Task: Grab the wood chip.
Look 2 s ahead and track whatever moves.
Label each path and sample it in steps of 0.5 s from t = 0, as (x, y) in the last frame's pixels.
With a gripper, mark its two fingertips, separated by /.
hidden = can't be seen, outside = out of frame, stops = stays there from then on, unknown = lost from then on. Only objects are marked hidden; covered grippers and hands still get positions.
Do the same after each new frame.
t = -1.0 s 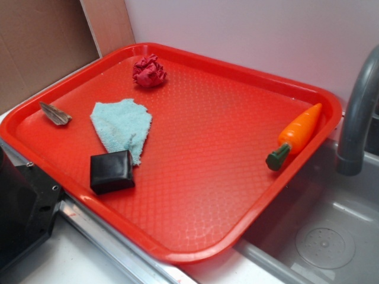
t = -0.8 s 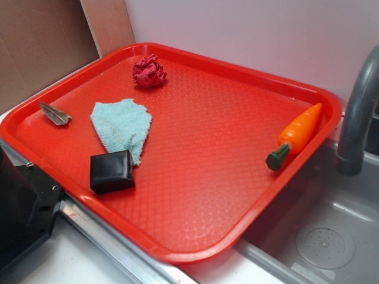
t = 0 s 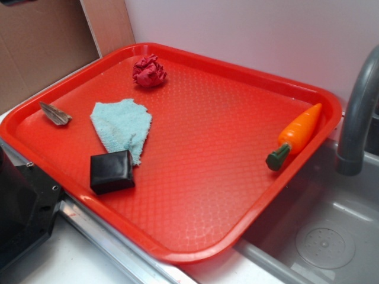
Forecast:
black robot gripper: (0, 28)/(12, 5) (0, 67)/(31, 44) (24, 106)/(63, 85) (34, 125)/(69, 108) (40, 124)/(71, 107)

